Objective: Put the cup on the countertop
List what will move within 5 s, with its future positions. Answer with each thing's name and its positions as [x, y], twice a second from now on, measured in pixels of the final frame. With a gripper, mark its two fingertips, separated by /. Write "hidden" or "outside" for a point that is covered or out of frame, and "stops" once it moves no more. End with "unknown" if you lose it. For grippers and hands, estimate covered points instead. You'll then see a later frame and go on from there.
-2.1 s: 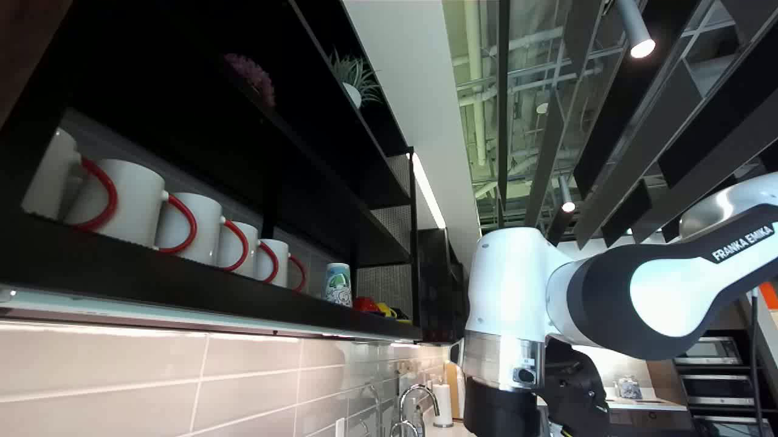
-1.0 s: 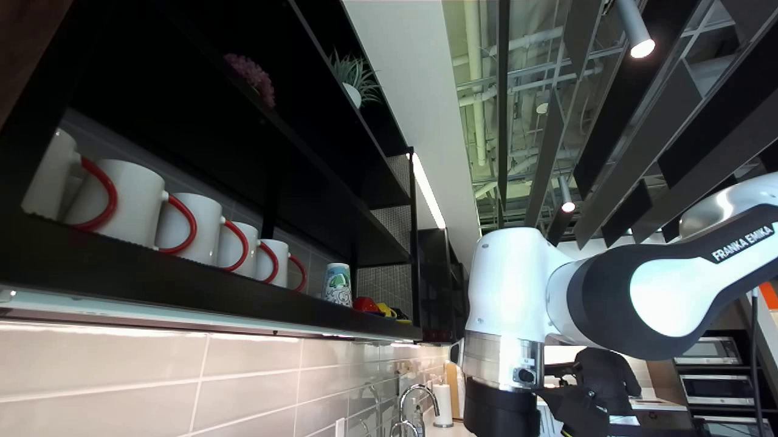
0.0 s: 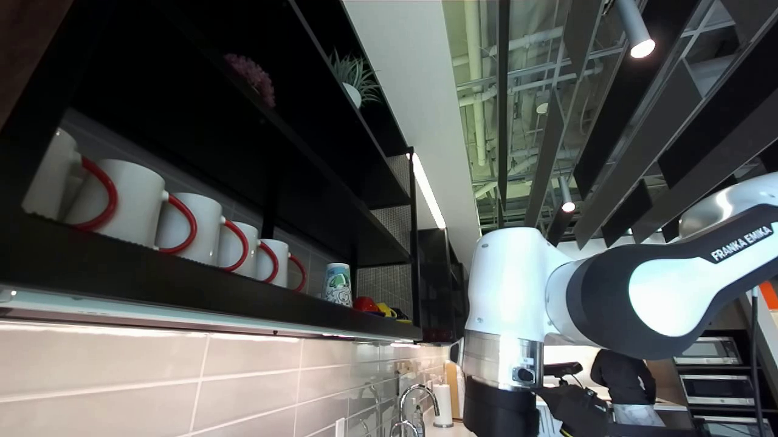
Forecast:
gripper: outside outside [452, 350]/[427, 353] [441, 331]/[418, 335] [441, 324]/[417, 326] [428, 292]/[406, 291] [410, 282]/[393, 282] [391, 276]/[375, 278] [390, 276]/[374, 277] [377, 278]/[362, 277] [363, 276]/[348, 276]

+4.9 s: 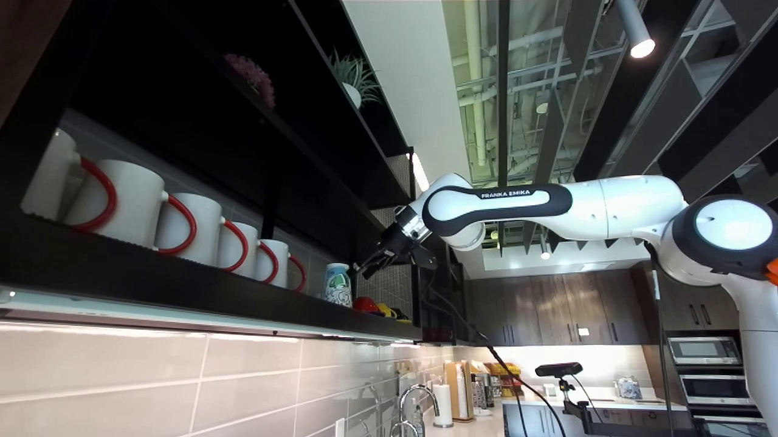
patterned paper cup: [338, 286] [338, 286] [338, 286] [336, 286] [337, 283] [341, 275] [359, 275] [382, 287] [398, 313] [412, 342] [425, 370]
gripper: [365, 277]/[350, 276] [356, 274]/[340, 274] [350, 275]/[334, 273] [344, 277]/[332, 276] [344, 274]/[333, 273] [350, 265]/[340, 262] [364, 263]/[355, 260] [385, 274]/[377, 271] [407, 313]/[400, 310] [422, 351]/[414, 350] [423, 353]/[414, 351]

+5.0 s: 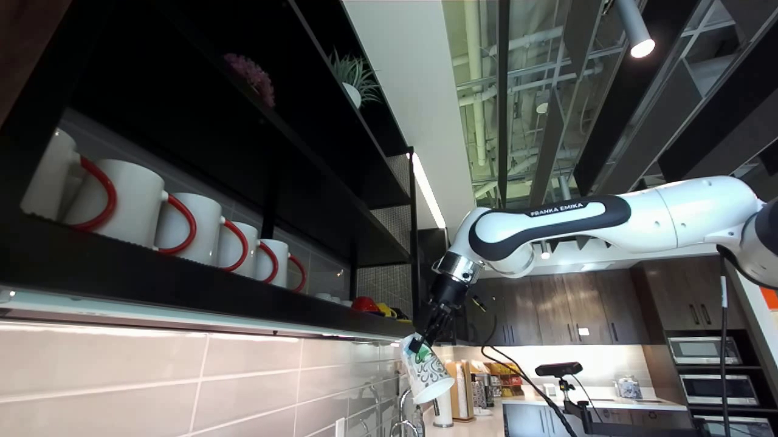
patterned paper cup: [425, 370] [430, 418] hidden hidden hidden hidden hidden hidden hidden hidden hidden
gripper: [423, 353]/[414, 351] [432, 407]/[419, 402] outside outside outside outside outside outside outside outside outside

